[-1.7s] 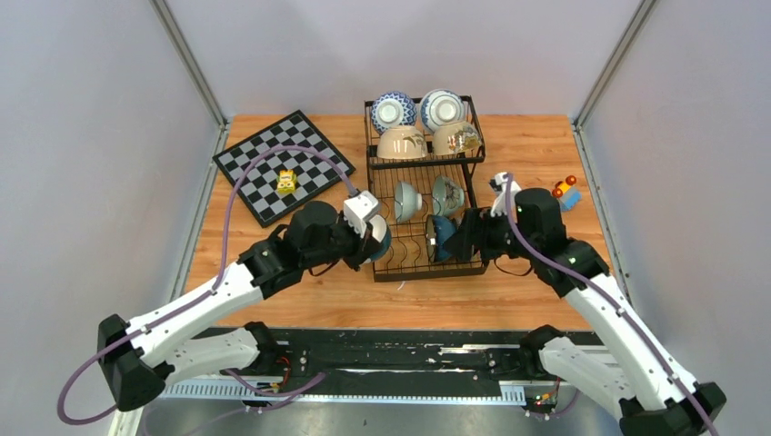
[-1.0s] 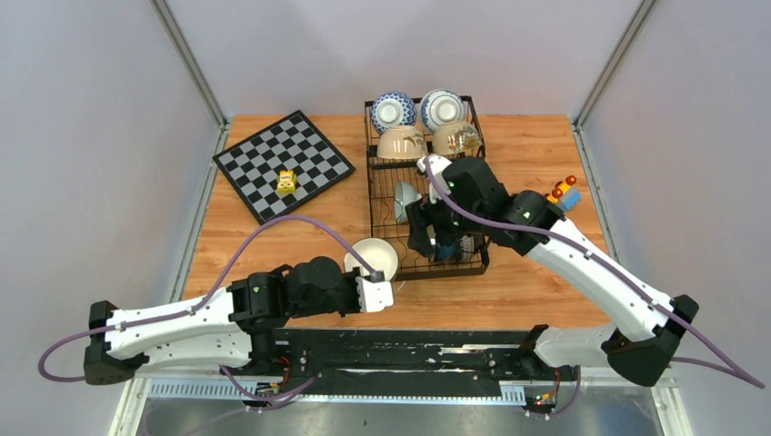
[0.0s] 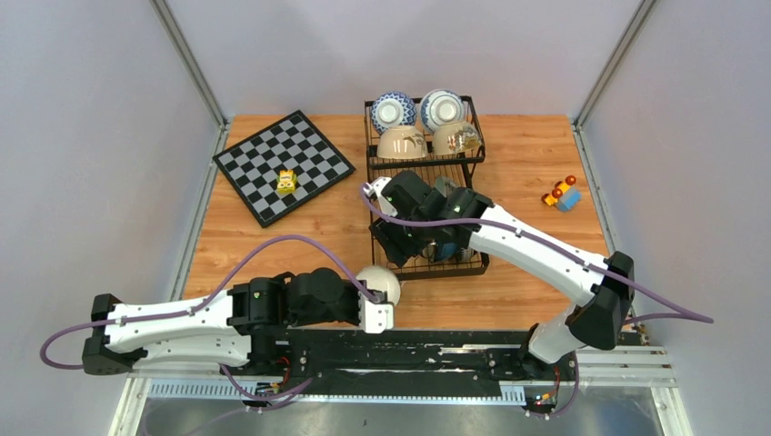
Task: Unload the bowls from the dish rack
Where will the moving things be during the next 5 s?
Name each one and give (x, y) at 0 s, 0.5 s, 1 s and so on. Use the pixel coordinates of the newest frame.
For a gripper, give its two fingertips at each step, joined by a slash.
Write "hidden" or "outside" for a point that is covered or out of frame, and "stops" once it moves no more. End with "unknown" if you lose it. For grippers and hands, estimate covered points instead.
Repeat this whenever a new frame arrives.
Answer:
teal bowl with white interior: (377, 288) (374, 302) (373, 307) (372, 307) (372, 307) (374, 308) (361, 296) (333, 270) (299, 253) (263, 249) (252, 246)
robot's left gripper: (381, 293)/(381, 293) (378, 294)/(378, 294) (351, 259)/(375, 285) (326, 277)/(360, 280) (335, 295)/(364, 295) (348, 305)/(363, 306) (342, 298)/(343, 298) (310, 267)/(311, 266) (280, 262)/(280, 262) (246, 269)/(246, 269) (238, 268)/(238, 268)
robot's right gripper: (389, 260)/(404, 245) (397, 262)/(412, 249) (426, 268)/(451, 253) (433, 263)/(466, 250) (430, 270)/(460, 256) (429, 270)/(459, 256) (431, 268)/(461, 254) (436, 266)/(466, 252) (443, 264)/(475, 251) (441, 269)/(473, 255) (441, 272)/(472, 258)

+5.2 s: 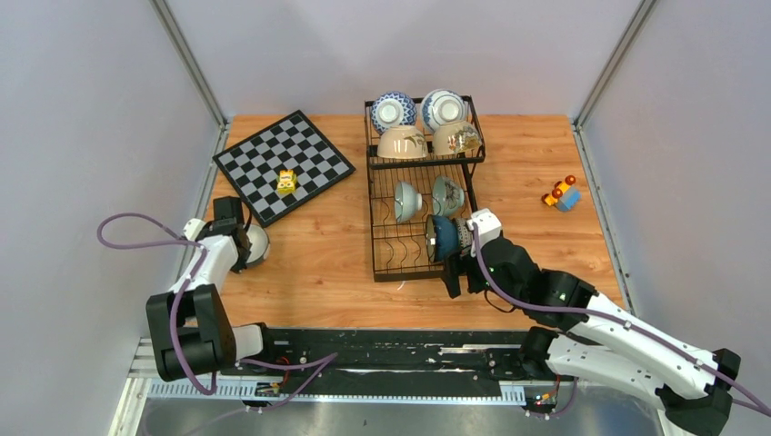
robot's left gripper: (236, 266)/(236, 265) (230, 268)/(243, 243) (256, 232)/(286, 211) (339, 229)/(369, 231) (393, 239)/(413, 241) (411, 237)/(425, 235) (427, 233)/(439, 230) (435, 235)/(443, 233) (441, 236)/(445, 235) stops
robot's right gripper: (441, 273)/(472, 258) (440, 272)/(472, 255) (433, 262)/(466, 245) (470, 229)/(505, 234) (480, 238)/(512, 243) (481, 238)/(508, 246) (476, 240)/(502, 245) (476, 244)/(501, 249) stops

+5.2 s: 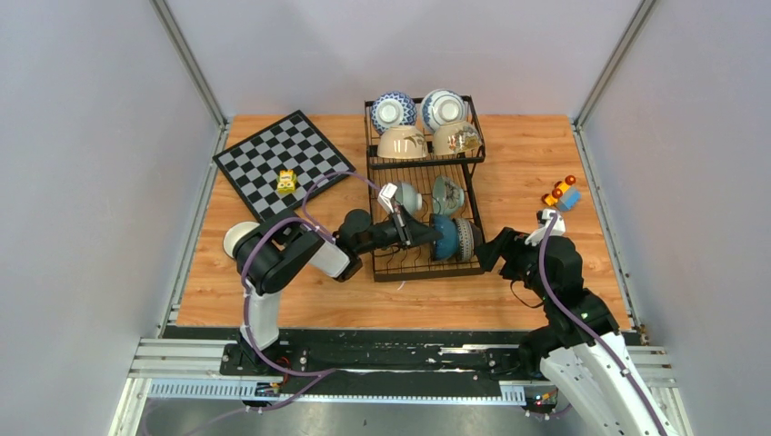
dark blue bowl with beige interior: (443, 237) (440, 237) (440, 237) (438, 233) (436, 227) (434, 221) (414, 227) (378, 238) (373, 270) (375, 279) (376, 281)
robot's left gripper: (442, 233)/(442, 233) (435, 233)/(435, 233) (434, 231)/(434, 231) (439, 223)/(439, 222) (438, 212)/(438, 212) (430, 217)/(430, 217) (414, 232)/(414, 232) (380, 267)/(380, 267) (369, 301)/(369, 301) (365, 307)/(365, 307) (367, 307)/(367, 308)
robot's right gripper: (476, 247)/(502, 252) (476, 248)/(502, 253) (476, 249)/(502, 254) (477, 250)/(503, 255) (477, 251)/(503, 256) (476, 250)/(501, 254) (474, 232)/(501, 226) (438, 227)/(462, 208) (406, 255)/(424, 230) (389, 260)/(403, 237) (385, 260)/(393, 246)

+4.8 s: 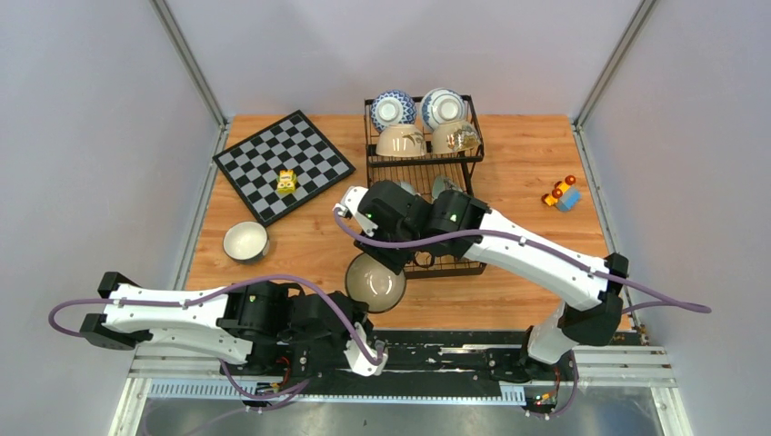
dark blue bowl with beige interior: (376, 282) (377, 281) (384, 283) (419, 266) (440, 261) (437, 256) (436, 256) (435, 255) (433, 263) stops
robot's left gripper: (366, 308)/(366, 308) (368, 307)/(368, 307) (373, 273)/(370, 312) (355, 258)/(374, 298) (369, 250)/(407, 254) (392, 252)/(426, 252) (401, 252)/(414, 252) (405, 253)/(410, 253) (405, 258)/(406, 258) stops
robot's right gripper: (384, 262)/(394, 244) (390, 259)/(393, 255) (397, 256)/(397, 256) (449, 243)/(449, 243) (466, 250)/(466, 250) (462, 251)/(462, 251) (460, 251)/(461, 251) (459, 252)/(459, 252) (451, 249)/(460, 247) (444, 252)/(466, 245) (450, 257)/(459, 253)

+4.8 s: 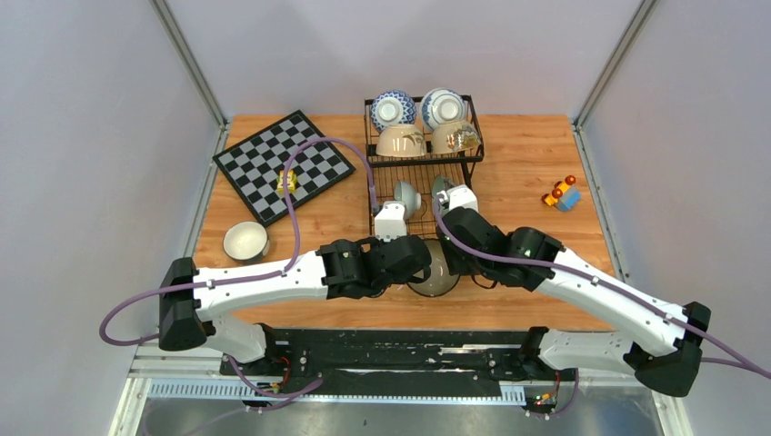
dark blue bowl with beige interior: (432, 267) (441, 263) (449, 258) (512, 195) (530, 162) (520, 146) (517, 151) stops
robot's left gripper: (405, 262)/(406, 262) (404, 263)/(405, 263) (385, 250)/(424, 250) (331, 255)/(366, 257) (322, 263)/(357, 262) (337, 267)/(372, 267) (341, 267)/(375, 267) (340, 270)/(374, 269) (336, 264)/(369, 266) (346, 261)/(380, 267) (378, 249)/(412, 259)
robot's right gripper: (448, 256)/(462, 250) (455, 256)/(455, 256) (469, 254)/(469, 254) (546, 196)/(546, 196) (552, 179)/(552, 179) (538, 159)/(538, 159) (534, 166)/(534, 166) (525, 159)/(537, 169) (539, 128)/(555, 144) (519, 192)/(538, 204) (491, 241)/(510, 244)

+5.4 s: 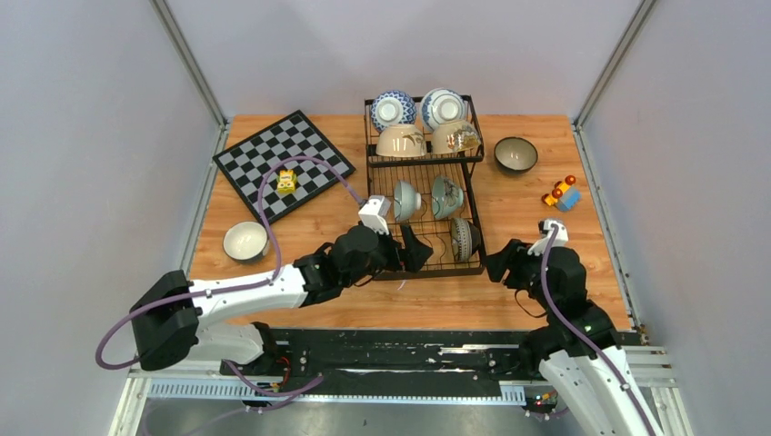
robot's left gripper: (402, 244)/(431, 248) (431, 241)/(452, 242) (448, 244)/(464, 243) (455, 242)/(468, 240) (458, 242)/(468, 241) (463, 242)/(467, 241) (464, 239)/(466, 239) (465, 239)/(466, 239) (465, 238)/(465, 238) stops

